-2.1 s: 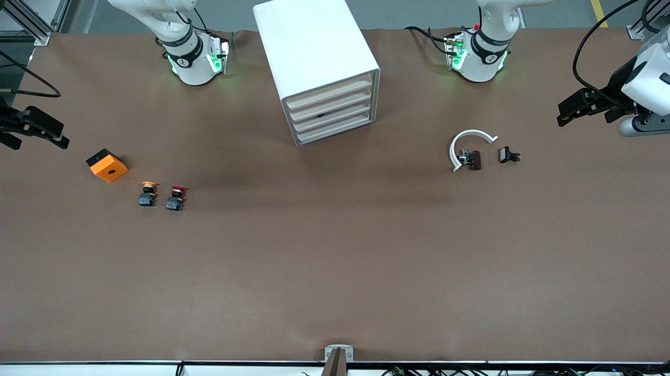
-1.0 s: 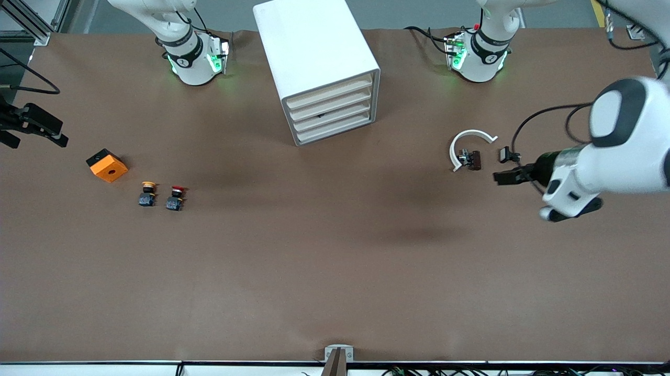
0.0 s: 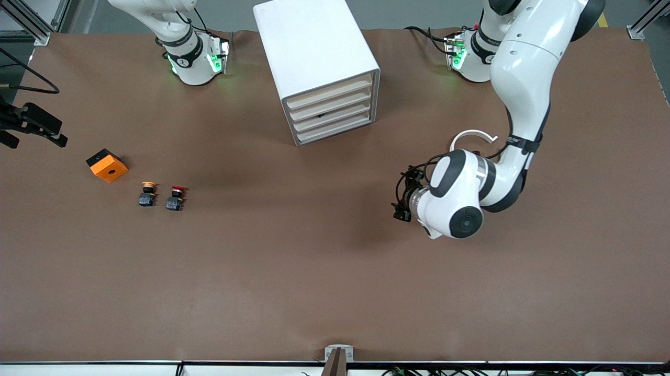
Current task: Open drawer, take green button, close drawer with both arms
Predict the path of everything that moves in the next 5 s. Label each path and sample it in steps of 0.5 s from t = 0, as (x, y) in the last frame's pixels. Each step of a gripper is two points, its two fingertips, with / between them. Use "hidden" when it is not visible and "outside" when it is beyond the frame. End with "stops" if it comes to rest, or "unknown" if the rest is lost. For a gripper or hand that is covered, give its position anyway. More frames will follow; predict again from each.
white drawer: (323, 87) (323, 87) (323, 87) (323, 87) (323, 87) (326, 94) (330, 106) (334, 118) (340, 132) stops
green push button: hidden hidden hidden hidden hidden hidden hidden (336, 134) (341, 148) stops
robot's left gripper: (394, 203)/(402, 175) (367, 181)/(370, 155) (342, 151)/(341, 128) (337, 133)/(336, 119) (337, 123)/(336, 113) (335, 118)/(334, 113) (337, 123)/(336, 120) (346, 148)/(345, 145) (353, 163)/(352, 159) (360, 193)/(359, 173) (406, 224)/(408, 190)
robot's right gripper: (18, 144)/(63, 143) (18, 144)/(63, 143) (18, 144)/(63, 143) (17, 144)/(63, 143) (17, 144)/(62, 143) (17, 144)/(62, 143) (17, 144)/(62, 144) (17, 145)/(62, 144) (30, 148)/(76, 145) (87, 163)/(129, 162) (163, 163)/(199, 172)

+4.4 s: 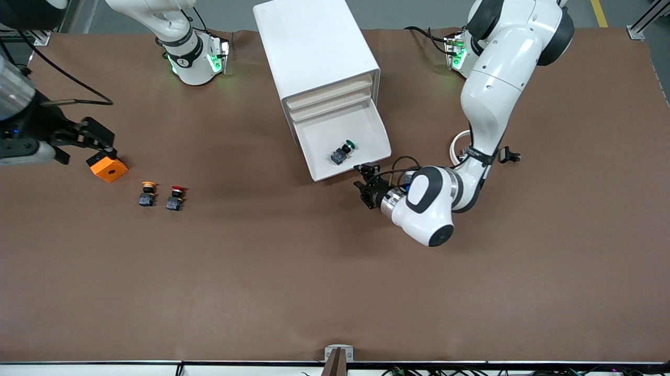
green push button: (342, 153) (342, 153) (342, 153) (342, 153) (342, 153) (342, 153) (342, 153) (342, 153) (342, 153) (324, 158) (279, 172)
robot's left gripper: (356, 182)/(356, 167) (394, 222)/(395, 190) (450, 231)/(458, 197) (478, 214)/(498, 184) (520, 203)/(548, 180) (520, 199)/(552, 184) (504, 203)/(536, 189) (501, 203)/(533, 190) (500, 203)/(532, 189) (497, 203)/(529, 189) (483, 203)/(516, 191)
robot's right gripper: (70, 160)/(114, 156) (139, 166)/(177, 171) (241, 147)/(272, 164) (293, 150)/(316, 171) (311, 152)/(333, 172) (321, 153)/(343, 171) (323, 152)/(345, 169) (327, 151)/(348, 166) (333, 156)/(343, 163) (321, 155)/(331, 162) (255, 173)/(270, 177)

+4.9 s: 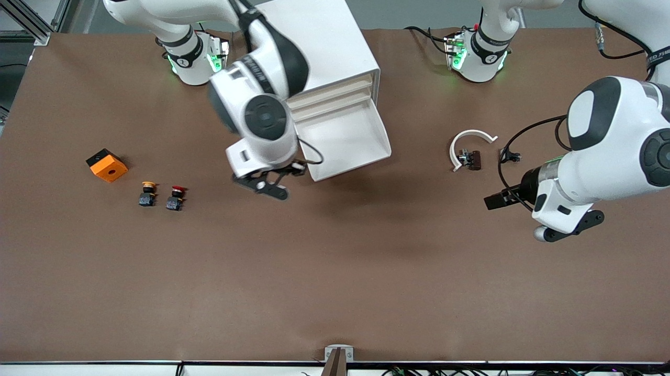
white drawer: (341, 137) (341, 137) (341, 137) (341, 137) (341, 134) (336, 121) (329, 103) (324, 90) stops
green push button: (287, 170) (254, 179) (221, 188) (189, 196) (197, 198) (202, 201) stops
robot's left gripper: (488, 202)/(521, 190) (451, 211)/(483, 202) (398, 206)/(428, 201) (358, 193)/(385, 187) (348, 184)/(373, 178) (333, 163)/(358, 157) (323, 144)/(347, 137) (319, 134)/(342, 126) (317, 133)/(341, 126) (316, 138)/(340, 130) (356, 200)/(380, 186)
robot's right gripper: (274, 165)/(288, 171) (210, 196)/(225, 196) (211, 200)/(224, 199) (183, 207)/(196, 206) (189, 205)/(201, 206) (193, 208)/(205, 208) (190, 208)/(208, 209) (173, 203)/(201, 204) (143, 174)/(177, 176) (81, 153)/(123, 153) (44, 149)/(87, 149)

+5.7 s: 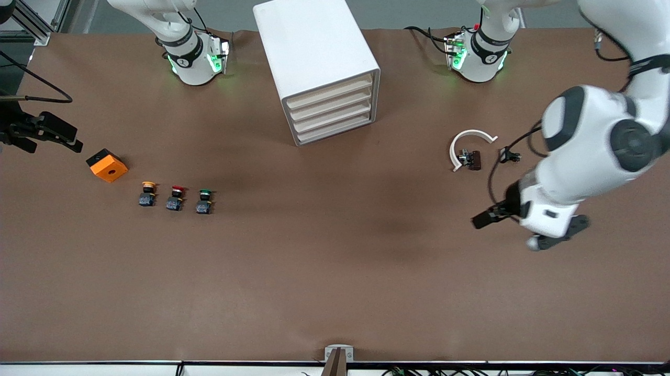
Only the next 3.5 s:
robot's left gripper: (473, 225)/(502, 210) (537, 209)/(572, 196) (558, 178)/(600, 170) (567, 160)/(612, 155) (570, 147)/(616, 142) (566, 133)/(611, 130) (557, 123)/(600, 121) (547, 122)/(591, 121)
robot's right gripper: (36, 149)/(79, 148) (28, 146)/(72, 146) (17, 144)/(63, 145) (21, 145)/(68, 145) (22, 145)/(68, 145) (23, 145)/(70, 145) stops

